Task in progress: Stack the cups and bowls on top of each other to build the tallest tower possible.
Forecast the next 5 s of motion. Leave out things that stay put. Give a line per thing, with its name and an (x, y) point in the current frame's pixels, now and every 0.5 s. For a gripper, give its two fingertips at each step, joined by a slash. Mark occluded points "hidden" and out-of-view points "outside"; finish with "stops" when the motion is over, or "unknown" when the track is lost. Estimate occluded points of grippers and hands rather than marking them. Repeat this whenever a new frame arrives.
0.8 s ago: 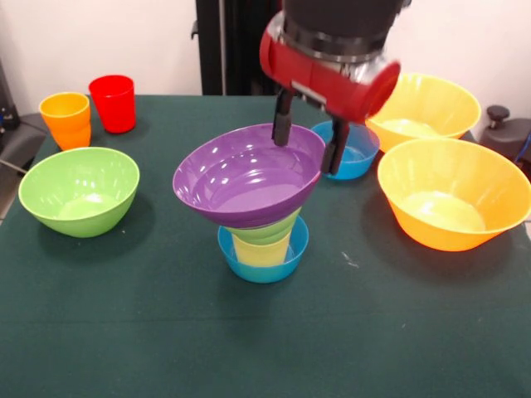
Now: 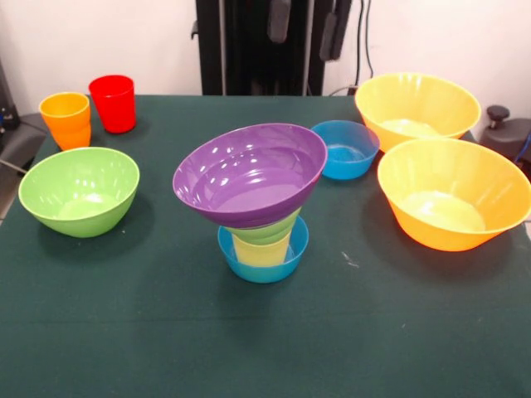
gripper: (319, 55)/(281, 40) (283, 18)/(250, 6) outside outside (167, 39)/(141, 30) (200, 55)/(173, 49) (210, 58)/(183, 52) (217, 59)/(189, 54) (216, 60)/(188, 55) (225, 63)/(197, 59) (236, 70)/(207, 67)

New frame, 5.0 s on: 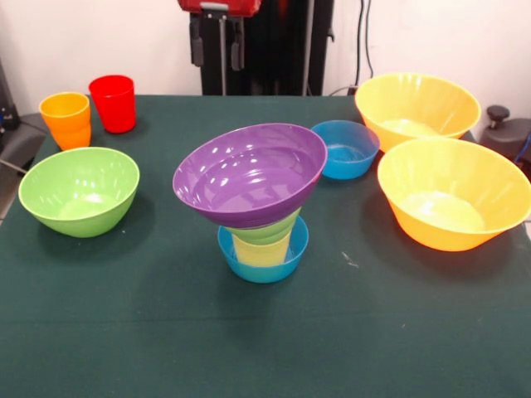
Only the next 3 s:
gripper: (237, 71)/(208, 69) (250, 79)/(222, 78) (258, 75)/(230, 76) (257, 80)/(228, 81) (256, 90)/(226, 91) (256, 92)/(226, 94) (253, 88)/(223, 90)

